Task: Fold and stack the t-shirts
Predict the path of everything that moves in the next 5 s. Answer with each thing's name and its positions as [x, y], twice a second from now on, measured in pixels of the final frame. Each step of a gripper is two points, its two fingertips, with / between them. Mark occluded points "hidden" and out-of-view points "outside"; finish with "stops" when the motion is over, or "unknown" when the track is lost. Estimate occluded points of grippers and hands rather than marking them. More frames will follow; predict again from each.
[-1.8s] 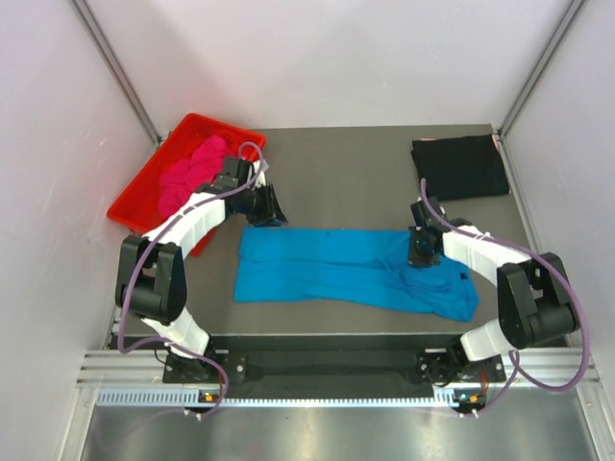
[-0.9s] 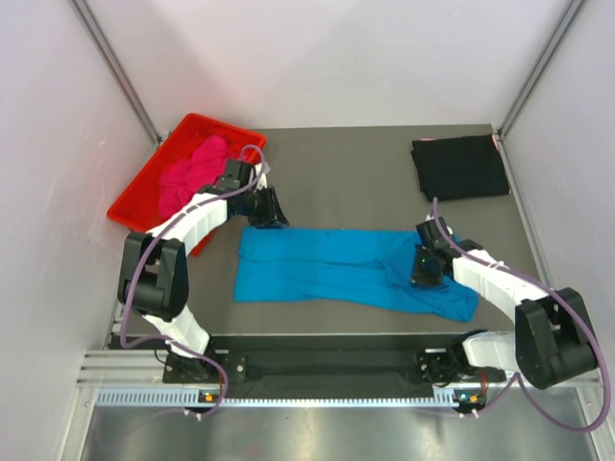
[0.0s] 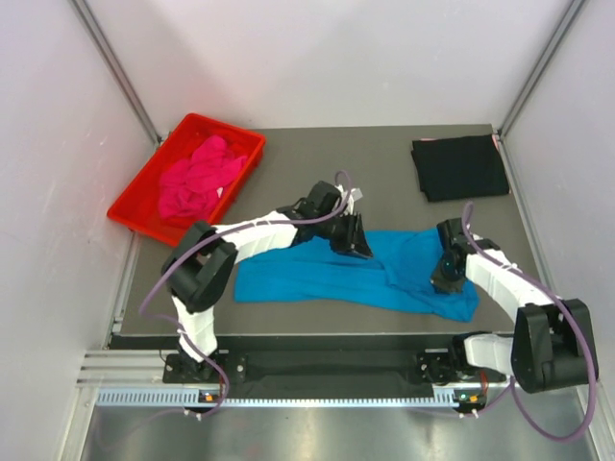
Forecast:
robot's left gripper: [367, 256]/[372, 255] [329, 223]/[334, 221] [329, 231]/[333, 230] [334, 233]/[339, 232] [333, 237]/[337, 236] [332, 237]/[336, 236] [332, 235]/[336, 234] [331, 234]/[335, 233] [318, 225]/[322, 224] [286, 232]/[291, 231] [258, 250]/[262, 249]
robot's right gripper: [440, 290]/[440, 290] [447, 229]/[456, 233] [446, 226]/[452, 229] [442, 216]/[450, 218] [445, 225]/[449, 226] [452, 232]/[452, 232] [448, 226]/[453, 228] [447, 247]/[449, 248] [446, 245]/[452, 248] [426, 253]/[436, 261] [422, 255]/[433, 263]

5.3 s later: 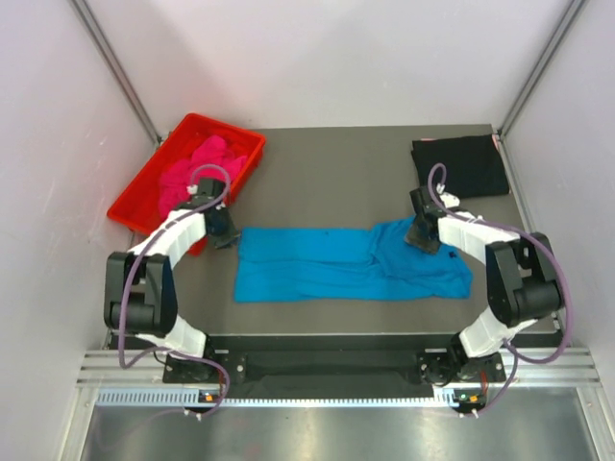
blue t-shirt: [354, 262] [347, 254] [328, 241] [319, 231] [316, 224] stops
robot's left gripper: [231, 245]/[235, 243] [199, 206]/[204, 203] [234, 236]/[240, 233] [237, 244]/[244, 241] [247, 251]/[254, 249] [255, 233]/[263, 231] [239, 252]/[248, 250] [236, 261]/[243, 261] [242, 262]/[242, 262] [249, 261]/[249, 261] [237, 262]/[237, 262]
robot's right gripper: [412, 244]/[423, 250] [396, 222]/[407, 227] [360, 190]/[371, 193] [356, 164]/[366, 167] [345, 151]/[353, 155] [345, 150]/[362, 156] [353, 179]/[368, 185] [311, 291]/[325, 295] [293, 297]/[305, 301] [310, 304]/[310, 304] [302, 303]/[310, 307]

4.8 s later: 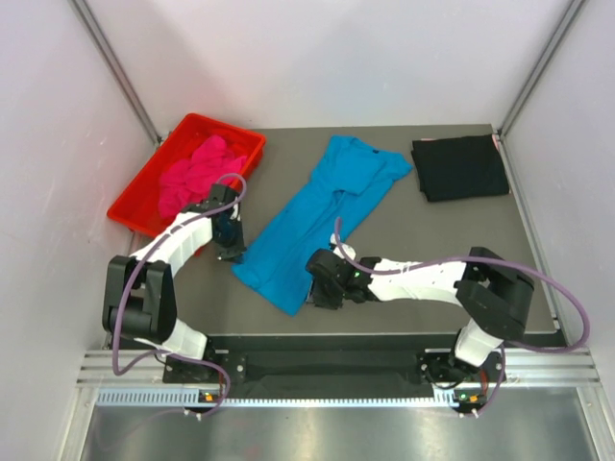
blue t-shirt: [318, 224] [318, 225] [319, 225] [322, 227] [327, 232] [333, 237] [337, 242] [337, 242] [338, 240] [341, 236] [344, 231]
robot's left gripper: [241, 262]/[241, 262] [238, 266]/[238, 266] [238, 266]/[238, 266] [251, 274]/[251, 274] [264, 285]/[267, 284] [282, 224]/[288, 222] [298, 196]/[303, 194] [300, 167]/[306, 164] [302, 164]/[307, 161] [303, 162]/[308, 159] [303, 170]/[307, 167]
robot's right gripper: [306, 300]/[315, 303] [299, 308]/[307, 312] [292, 304]/[301, 308] [315, 313]/[315, 313] [349, 331]/[349, 331] [360, 327]/[378, 330] [389, 197]/[405, 203] [387, 174]/[397, 177] [386, 157]/[392, 158] [383, 148]/[389, 150] [376, 141]/[386, 146]

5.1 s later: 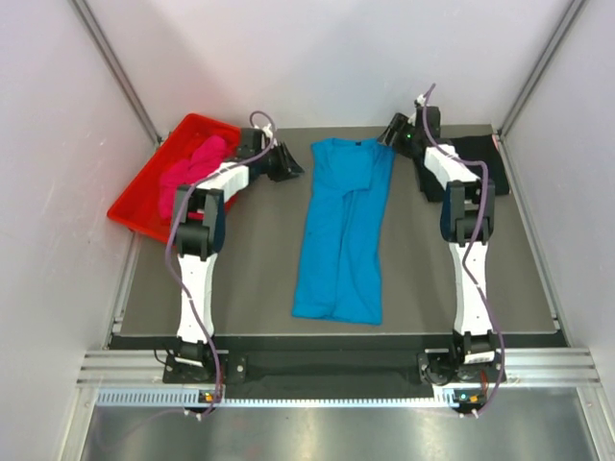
robot's left gripper: [298, 174]/[303, 171] [285, 231]/[291, 229] [285, 294]/[293, 292] [284, 302]/[291, 299] [283, 306]/[290, 303] [286, 308]/[293, 305] [289, 313]/[295, 311] [318, 282]/[324, 281] [369, 305]/[373, 307] [378, 309]/[380, 310] [382, 311]/[384, 312]
robot's right gripper: [377, 141]/[391, 149] [377, 206]/[395, 210] [376, 290]/[394, 294] [370, 305]/[386, 308] [369, 305]/[384, 309] [370, 315]/[379, 317] [378, 323]/[378, 323] [386, 282]/[399, 289] [384, 207]/[393, 211] [380, 210]/[386, 213] [383, 202]/[383, 202]

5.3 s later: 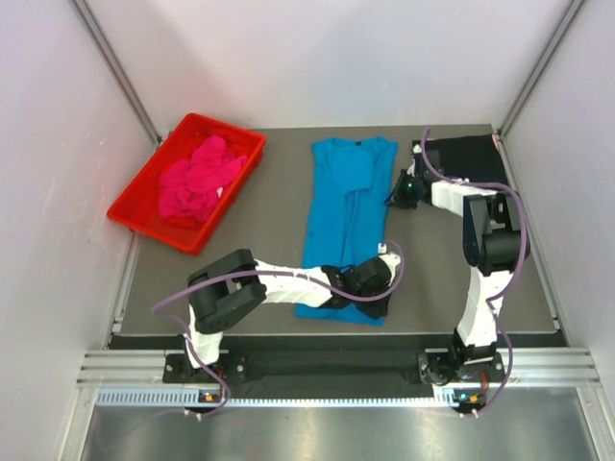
robot's left gripper: [384, 314]/[386, 315] [380, 315]/[385, 318] [302, 252]/[309, 252] [286, 304]/[293, 302] [290, 307]/[297, 304] [291, 312]/[298, 310] [295, 312]/[297, 312] [293, 315]/[293, 315] [296, 299]/[301, 296] [290, 284]/[295, 282] [281, 293]/[286, 291]
robot's right gripper: [387, 203]/[387, 203] [387, 204]/[398, 208] [382, 250]/[399, 255] [376, 305]/[388, 307] [375, 313]/[385, 315] [374, 315]/[383, 318] [379, 319]/[381, 319] [387, 320]/[387, 320] [383, 313]/[390, 315] [330, 297]/[330, 297] [334, 322]/[334, 322]

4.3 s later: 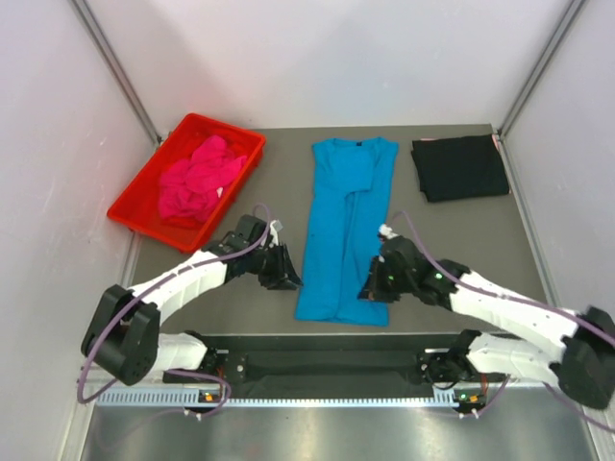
blue t-shirt: [348, 230] [348, 230] [348, 230] [348, 230] [348, 230] [348, 230] [348, 231] [348, 232] [349, 232] [349, 225] [350, 210]
robot's left gripper: [297, 287]/[302, 285] [282, 292]/[287, 289] [282, 297]/[289, 294] [287, 310]/[295, 306] [293, 314]/[301, 311] [299, 316]/[303, 314] [301, 317]/[301, 317] [304, 318]/[304, 318] [305, 319]/[305, 319] [312, 297]/[312, 297] [316, 236]/[316, 236]
robot's right gripper: [359, 296]/[359, 296] [333, 319]/[333, 319] [335, 316]/[338, 316] [366, 320]/[380, 323] [381, 315]/[393, 319] [383, 319]/[389, 321] [385, 323]/[385, 323] [388, 324]/[388, 324] [388, 322]/[388, 322] [386, 304]/[386, 304] [393, 245]/[393, 245]

